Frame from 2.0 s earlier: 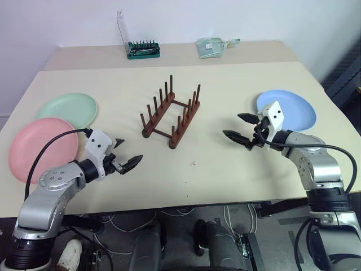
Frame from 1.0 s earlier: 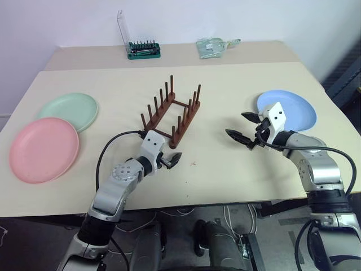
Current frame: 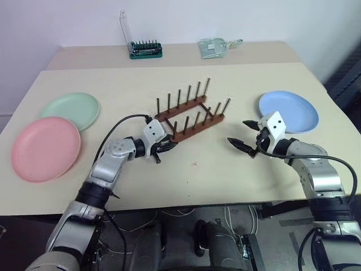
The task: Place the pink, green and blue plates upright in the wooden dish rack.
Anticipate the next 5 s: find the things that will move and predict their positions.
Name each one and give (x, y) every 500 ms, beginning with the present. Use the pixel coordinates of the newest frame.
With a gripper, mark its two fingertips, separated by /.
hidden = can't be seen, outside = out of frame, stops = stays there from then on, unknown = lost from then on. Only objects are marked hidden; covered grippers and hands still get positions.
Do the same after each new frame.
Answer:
wooden dish rack: (191, 113) (204, 118) (212, 119) (211, 111) (209, 107) (206, 106) (210, 107) stops
pink plate: (45, 150) (45, 150) (45, 150) (45, 150) (44, 151) (39, 154) (44, 151) (69, 128) (99, 99) (130, 70) (159, 67)
blue plate: (289, 112) (288, 111) (287, 111) (285, 112) (284, 111) (281, 110) (284, 111) stops
left gripper: (173, 135)/(178, 143) (173, 133)/(180, 147) (173, 138)/(178, 148) (178, 129)/(183, 134) (178, 124)/(183, 128) (105, 106)/(129, 113) (14, 150)/(11, 134) (39, 135)/(38, 124) (67, 102)/(66, 95) (95, 69)/(94, 65) (125, 61)/(124, 58)
right gripper: (243, 121)/(227, 138) (248, 132)/(236, 144) (246, 140)/(243, 144) (239, 129)/(236, 132) (237, 123)/(234, 126) (227, 119)/(214, 138) (210, 122)/(201, 140) (200, 114)/(193, 136) (192, 103)/(184, 129) (183, 91)/(175, 123) (174, 89)/(173, 115)

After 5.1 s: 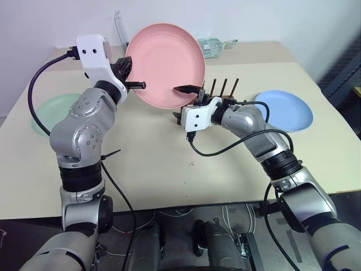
pink plate: (165, 66) (165, 74) (239, 25) (245, 57) (242, 84) (242, 86) (244, 86) (245, 87) (244, 87) stops
green plate: (63, 115) (64, 115) (66, 114) (65, 115) (65, 115) (65, 115) (66, 114) (84, 103) (122, 80) (160, 56) (177, 54)
left gripper: (131, 60)/(130, 56) (127, 63)/(141, 59) (117, 84)/(141, 90) (151, 116)/(169, 129) (163, 127)/(180, 143) (110, 121)/(125, 125) (43, 122)/(48, 112) (67, 122)/(67, 114) (98, 96)/(98, 89) (128, 70)/(128, 65) (133, 60)/(143, 55)
right gripper: (173, 88)/(172, 113) (173, 101)/(175, 107) (229, 41)/(235, 41) (239, 58)/(243, 58) (242, 71)/(251, 70) (228, 67)/(240, 78) (185, 91)/(179, 124) (179, 97)/(172, 127) (178, 88)/(173, 117) (176, 79)/(173, 108) (178, 85)/(179, 95)

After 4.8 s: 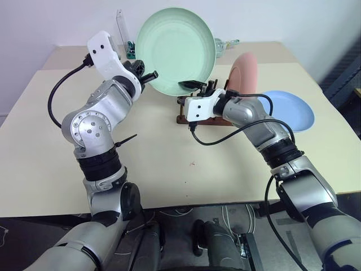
green plate: (175, 52) (185, 49) (211, 30) (215, 57) (215, 80) (214, 82) (215, 84) stops
blue plate: (285, 111) (285, 111) (287, 112) (286, 112) (285, 111) (284, 110) (284, 110) (293, 105) (334, 2) (228, 25) (190, 61)
left gripper: (140, 64)/(140, 60) (119, 62)/(140, 57) (99, 88)/(121, 88) (134, 110)/(152, 117) (157, 123)/(172, 135) (161, 124)/(176, 136) (165, 124)/(180, 137) (163, 125)/(178, 138) (162, 125)/(178, 138) (148, 126)/(164, 137) (143, 125)/(159, 136)
right gripper: (178, 83)/(177, 98) (183, 77)/(187, 81) (204, 40)/(215, 39) (209, 55)/(216, 54) (217, 66)/(224, 67) (253, 85)/(247, 94) (280, 111)/(267, 128) (283, 109)/(277, 118) (313, 10)/(308, 13) (220, 16)/(222, 17) (186, 43)/(191, 43)

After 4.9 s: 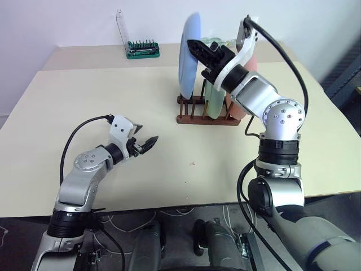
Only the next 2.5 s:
green plate: (215, 84) (227, 87) (228, 87) (223, 86) (218, 85) (217, 85)
blue plate: (190, 56) (190, 84) stops
left gripper: (143, 125)/(159, 136) (144, 125)/(160, 136) (146, 127)/(161, 138) (156, 132)/(170, 145) (166, 137)/(179, 152) (170, 137)/(182, 152)
right gripper: (187, 40)/(191, 40) (184, 55)/(192, 53) (227, 66)/(236, 55) (227, 81)/(232, 75) (227, 96)/(229, 96) (238, 106)/(237, 109)

